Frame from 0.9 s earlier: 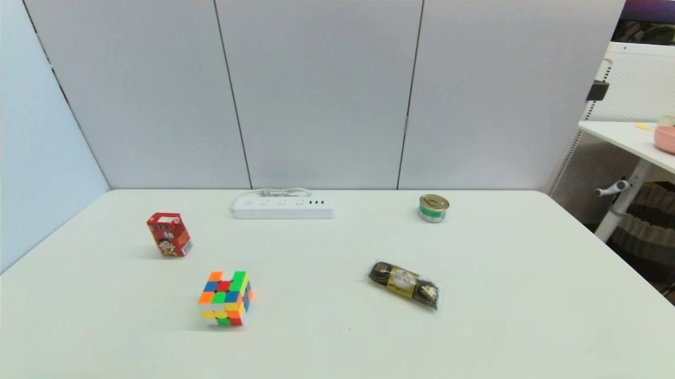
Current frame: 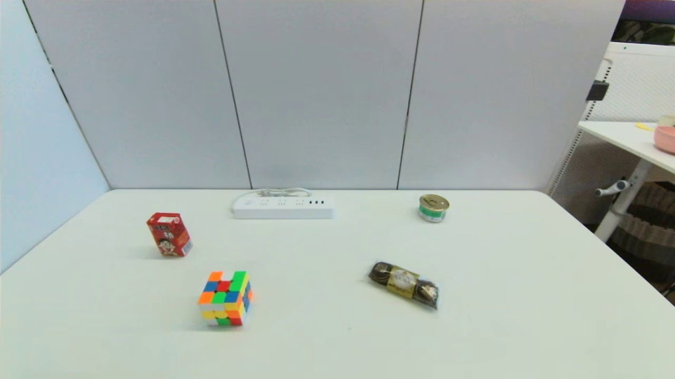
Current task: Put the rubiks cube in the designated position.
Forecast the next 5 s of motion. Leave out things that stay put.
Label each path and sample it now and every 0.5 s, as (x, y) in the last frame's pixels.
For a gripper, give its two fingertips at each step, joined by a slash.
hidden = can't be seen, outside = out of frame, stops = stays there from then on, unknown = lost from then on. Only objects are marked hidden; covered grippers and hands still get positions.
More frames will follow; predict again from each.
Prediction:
multicolored Rubik's cube: (226, 298) (226, 298) (226, 298) (226, 298) (226, 298) (226, 298) (226, 298) (226, 298) (226, 298) (226, 298) (226, 283)
robot's left gripper: outside outside outside/(5, 240) (116, 192)/(181, 210) (160, 266)/(223, 280) (191, 267)/(249, 277) (206, 280)/(264, 285) (200, 289)/(259, 293) (194, 300)/(254, 305) (208, 300)/(249, 303) (217, 287)/(250, 290)

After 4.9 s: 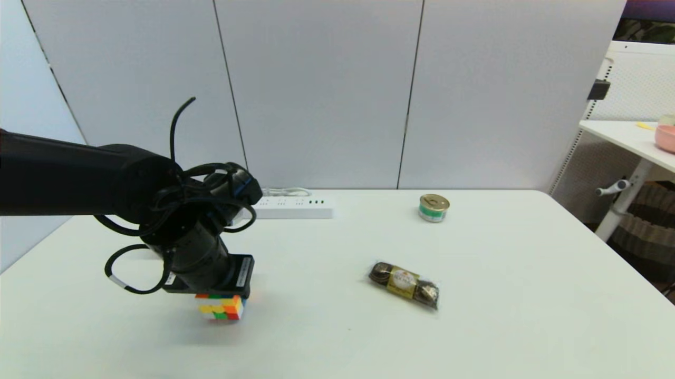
multicolored Rubik's cube: (224, 294) (242, 215) (258, 211) (264, 224) stops
robot's left gripper: (214, 295)/(248, 297) (235, 210)/(264, 215) (251, 207)/(277, 211) (257, 219)/(281, 223) (252, 202)/(287, 208) (174, 97)/(232, 109) (1, 107)/(93, 123) outside/(42, 310) outside outside outside

